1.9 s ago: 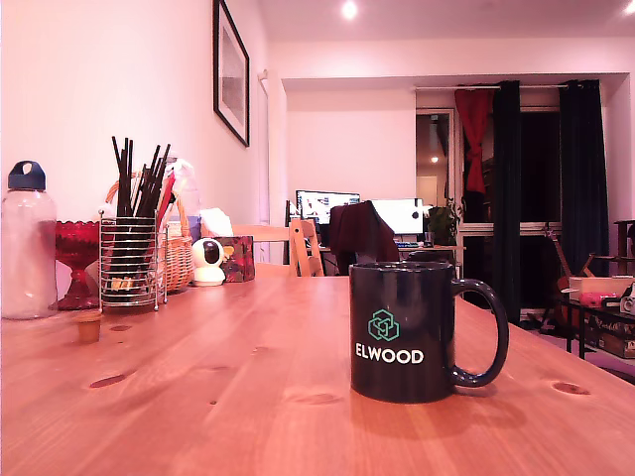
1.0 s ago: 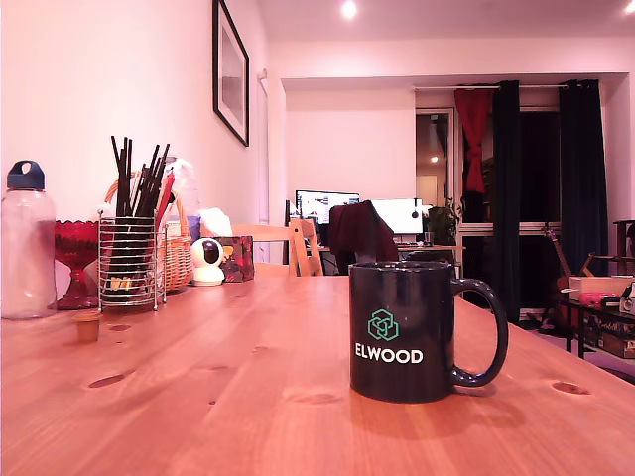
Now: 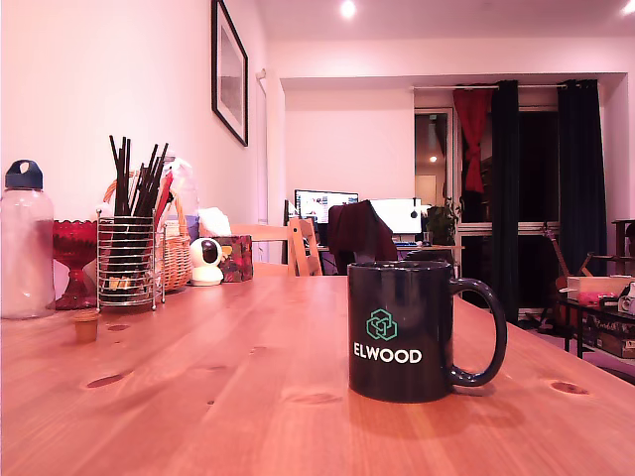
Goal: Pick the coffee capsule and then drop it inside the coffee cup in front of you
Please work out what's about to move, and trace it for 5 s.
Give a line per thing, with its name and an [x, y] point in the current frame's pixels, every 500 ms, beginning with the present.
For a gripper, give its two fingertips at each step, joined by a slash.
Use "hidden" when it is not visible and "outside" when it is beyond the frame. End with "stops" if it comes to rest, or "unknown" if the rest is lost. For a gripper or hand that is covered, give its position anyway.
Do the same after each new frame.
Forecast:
gripper: outside outside outside/[6, 273] outside/[25, 308] outside/[52, 313] [13, 314]/[70, 310] [39, 323]/[92, 320] [56, 315]/[106, 312] [69, 322]/[117, 319] [72, 330]/[120, 327] [77, 329]/[120, 326]

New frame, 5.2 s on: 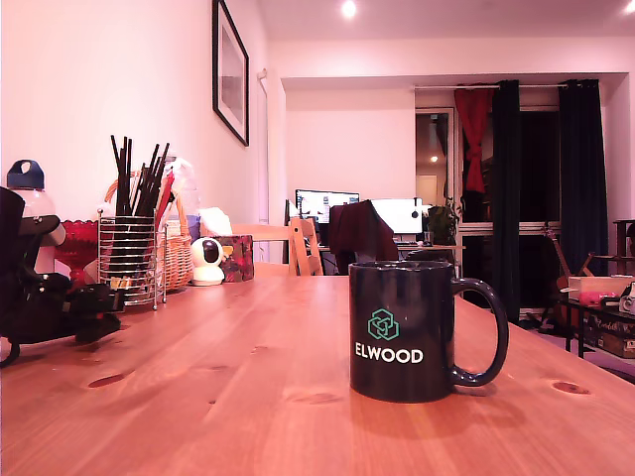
orange coffee capsule: [87, 328] [82, 330] [90, 330] hidden [145, 281] [182, 266] [224, 256] [266, 248] [281, 239] [291, 231] [300, 223]
gripper: [84, 330]/[112, 327] [89, 329]/[107, 327] [107, 331]/[123, 328] [130, 306]/[146, 303] [151, 288]/[168, 284] [190, 273]/[207, 269] [249, 253]/[266, 247] [288, 250]/[306, 243] [292, 250]/[310, 243] [289, 258]/[307, 251] [316, 231]/[335, 227]

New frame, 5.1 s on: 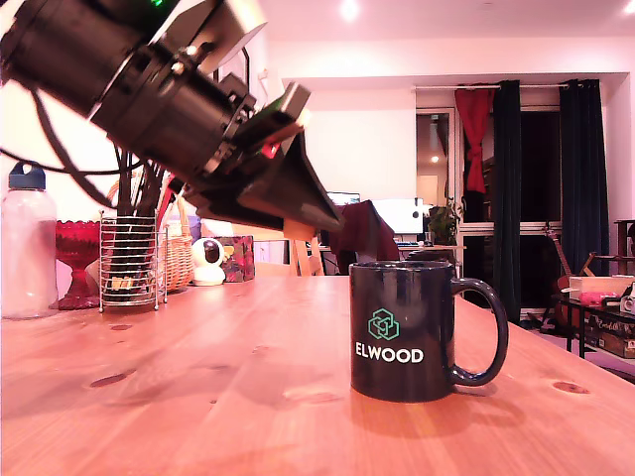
orange coffee capsule: [302, 221] [328, 177] [367, 188] [388, 235] [390, 249] [388, 252] hidden hidden hidden hidden hidden
gripper: [316, 229]/[336, 224] [342, 182]/[362, 175] [376, 199]/[397, 194] [403, 254]/[424, 251] [402, 266]/[424, 264] [400, 270]/[422, 267] [390, 276]/[433, 269] [390, 279]/[452, 266] [400, 180]/[419, 171] [390, 181]/[395, 178] [391, 154]/[397, 151]

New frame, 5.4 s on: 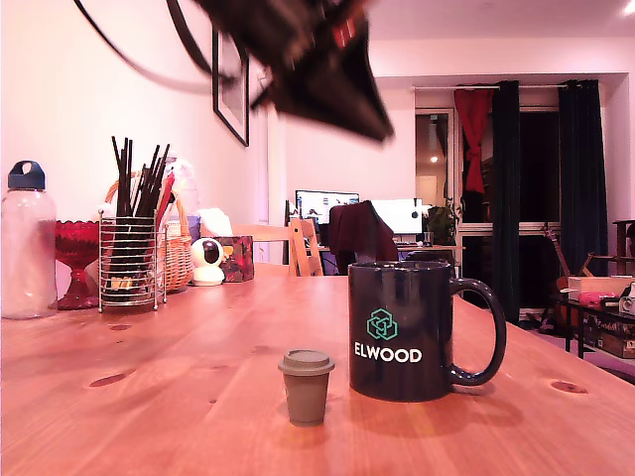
gripper: [386, 145]/[391, 143] [340, 120]/[345, 117] [284, 155]/[287, 152] [248, 182]/[251, 181] [200, 220]/[202, 219] [165, 274]/[167, 274] [162, 263]/[182, 256] [155, 263]/[182, 260] [142, 319]/[168, 324] [163, 335]/[199, 338] [208, 342]/[247, 347]

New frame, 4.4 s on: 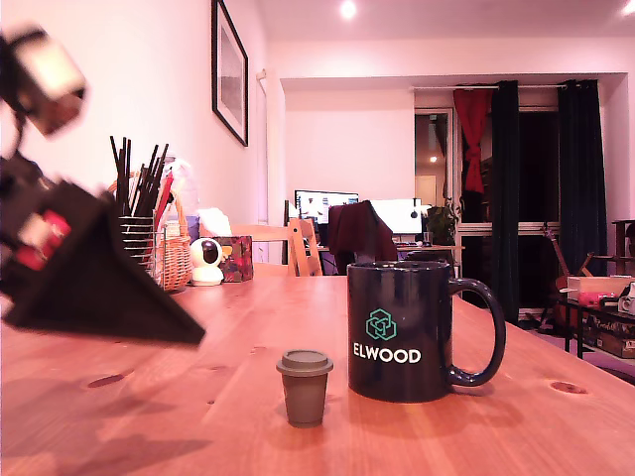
gray-brown coffee capsule: [305, 387] [305, 387] [305, 387] [305, 387] [302, 387] [297, 387] [291, 387] [284, 317] [294, 259] [305, 201] [339, 199]
gripper: [163, 324]/[198, 326] [197, 337]/[237, 340] [244, 358]/[284, 370] [287, 369]/[331, 382] [292, 382]/[334, 396] [302, 384]/[322, 392] [302, 384]/[322, 392] [286, 322]/[304, 324] [287, 269]/[306, 269] [306, 212]/[326, 207] [333, 155]/[354, 146]

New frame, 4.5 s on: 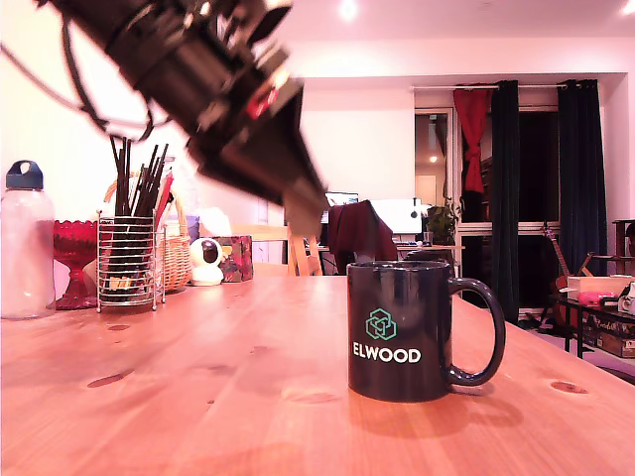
gray-brown coffee capsule: [305, 201] [339, 199] [373, 197] [394, 204] [397, 226] [399, 243] hidden hidden hidden hidden hidden
gripper: [306, 212]/[326, 207] [333, 155]/[354, 146] [369, 186]/[391, 179] [400, 249]/[423, 245] [398, 258]/[422, 253] [398, 258]/[422, 254] [388, 259]/[433, 252] [389, 262]/[426, 255] [408, 251]/[412, 250] [372, 182]/[373, 182] [307, 198]/[307, 198]

